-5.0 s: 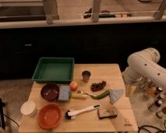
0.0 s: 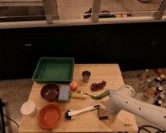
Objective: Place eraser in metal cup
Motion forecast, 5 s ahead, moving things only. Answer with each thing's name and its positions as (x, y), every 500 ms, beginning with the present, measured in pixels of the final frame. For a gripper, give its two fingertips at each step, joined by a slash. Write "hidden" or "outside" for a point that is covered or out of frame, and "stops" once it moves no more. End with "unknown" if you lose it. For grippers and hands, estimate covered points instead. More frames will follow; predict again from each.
wooden eraser: (107, 113) (107, 112) (107, 110) (107, 109) (107, 107) (106, 106) (106, 105) (106, 103) (106, 102) (106, 100) (105, 99)
robot's right gripper: (111, 123)/(102, 104) (110, 124)/(101, 105) (110, 124)/(101, 106) (110, 125)/(101, 107) (107, 120)/(103, 112) (106, 116)/(106, 115) (108, 114)/(107, 113) (107, 110)/(106, 109) (105, 106)/(105, 105) (106, 108)/(101, 98) (107, 109)/(98, 94)

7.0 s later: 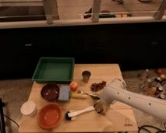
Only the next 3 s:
wooden eraser: (102, 106) (102, 106) (102, 105) (103, 104) (106, 102) (109, 97) (112, 92)
robot's right gripper: (105, 112)/(96, 96) (106, 112)/(96, 96) (105, 110)/(99, 100) (103, 104)/(102, 103) (105, 101)/(104, 100) (108, 97)/(107, 96) (111, 90)/(110, 89)

